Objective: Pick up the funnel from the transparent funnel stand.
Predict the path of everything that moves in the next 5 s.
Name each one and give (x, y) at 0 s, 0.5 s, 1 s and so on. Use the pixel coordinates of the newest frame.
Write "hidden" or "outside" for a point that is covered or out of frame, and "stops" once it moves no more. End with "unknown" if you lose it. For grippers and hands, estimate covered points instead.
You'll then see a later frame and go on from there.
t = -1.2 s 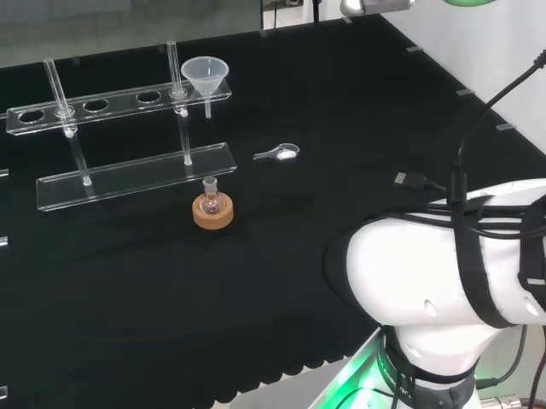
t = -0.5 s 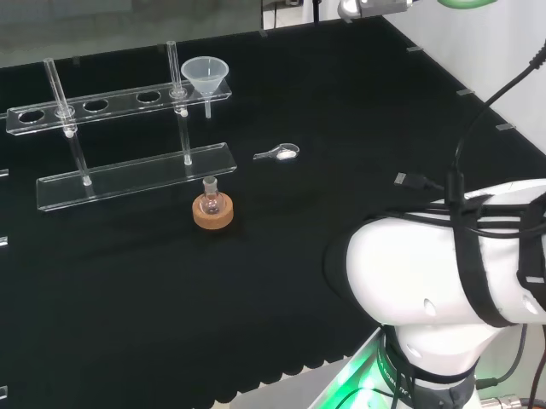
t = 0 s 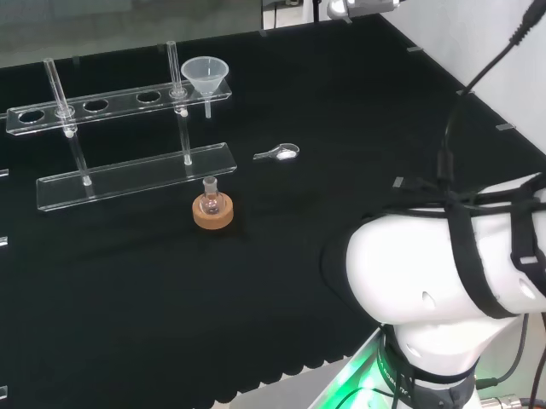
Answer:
translucent plastic funnel: (206, 78) (206, 78) (206, 78) (206, 78) (206, 78) (206, 78) (206, 78) (206, 78) (206, 78) (204, 69) (201, 55)
robot's hand: outside outside outside outside (201, 17) (187, 43) (180, 59) (183, 68) (187, 72) (201, 77) (203, 55)

